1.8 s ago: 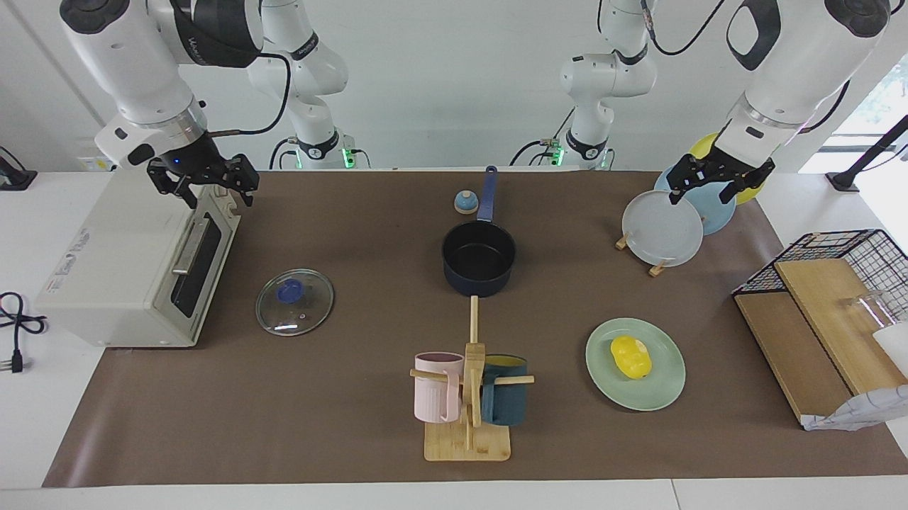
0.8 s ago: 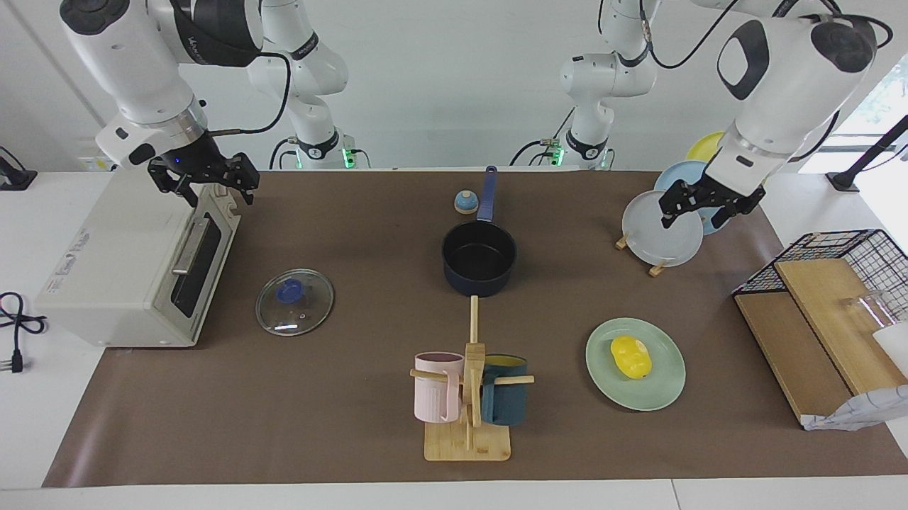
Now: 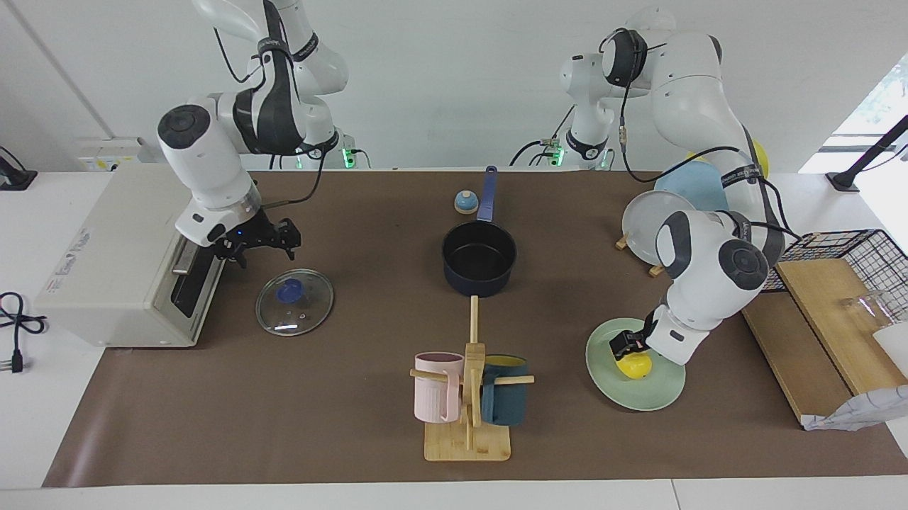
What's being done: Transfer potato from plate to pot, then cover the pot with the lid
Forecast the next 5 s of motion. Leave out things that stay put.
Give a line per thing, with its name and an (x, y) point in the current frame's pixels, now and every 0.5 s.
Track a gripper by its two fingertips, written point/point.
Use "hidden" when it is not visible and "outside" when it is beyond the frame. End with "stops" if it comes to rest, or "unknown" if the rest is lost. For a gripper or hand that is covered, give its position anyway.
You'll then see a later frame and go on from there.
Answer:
yellow potato: (631, 357) (631, 357) (631, 354) (624, 329) (555, 256) (508, 242) (488, 251) (483, 255) stops
glass lid with blue knob: (295, 302) (295, 302) (295, 302) (295, 302) (295, 302) (295, 302) (295, 301) (305, 295) (316, 278) (312, 243) (339, 240)
robot's left gripper: (620, 357)/(659, 351) (623, 368)/(659, 356) (624, 369)/(649, 360) (615, 344)/(641, 336) (530, 240)/(559, 237) (479, 251)/(506, 250) (471, 257)/(496, 257) (466, 261)/(490, 262) (464, 264)/(488, 265) (461, 262)/(497, 263) (513, 242)/(556, 240)
robot's right gripper: (246, 265)/(290, 257) (263, 283)/(304, 274) (265, 286)/(306, 277) (265, 290)/(306, 281) (267, 294)/(308, 285) (272, 300)/(312, 290) (279, 296)/(306, 289) (281, 294)/(309, 286) (313, 271)/(342, 261) (287, 234)/(319, 224) (310, 237)/(342, 228)

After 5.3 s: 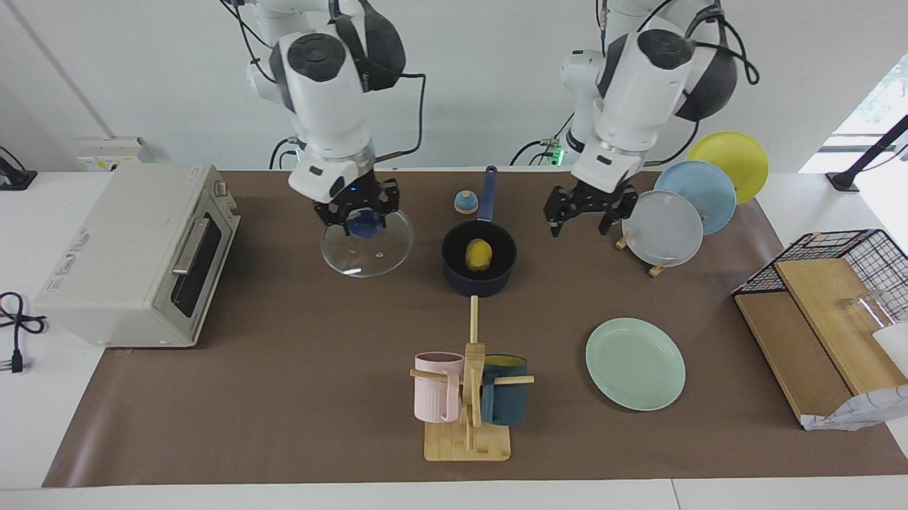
glass lid with blue knob: (367, 239) (466, 234) (476, 236) (481, 240) (482, 244) stops
robot's left gripper: (583, 231)/(627, 229) (670, 213)/(717, 214) (675, 199)/(722, 199) (669, 202)/(716, 201) (657, 201)/(704, 201) stops
robot's right gripper: (377, 227)/(408, 221) (453, 226)/(481, 221) (466, 229)/(492, 225) (468, 232)/(494, 227) (469, 238)/(495, 233) (465, 240)/(491, 236) (467, 243)/(493, 238) (467, 243)/(493, 238) (466, 244)/(492, 239) (467, 245)/(493, 240) (460, 246)/(495, 239)

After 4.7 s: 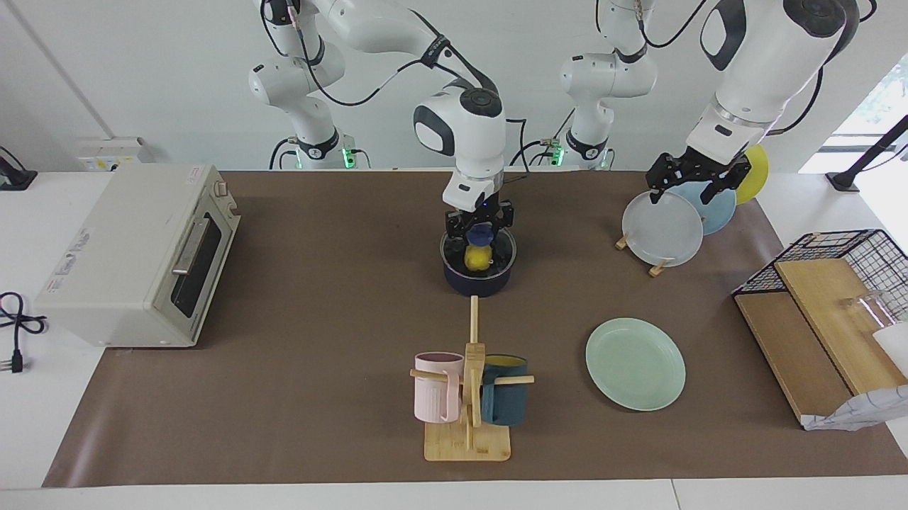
robot's right gripper: (466, 246)/(491, 241) (459, 245)/(496, 238) (453, 241)/(494, 235) (386, 217)/(435, 216) (263, 198)/(316, 199) (225, 201)/(277, 200) (207, 198)/(260, 197) (200, 195)/(253, 195) (197, 194)/(249, 194) stops

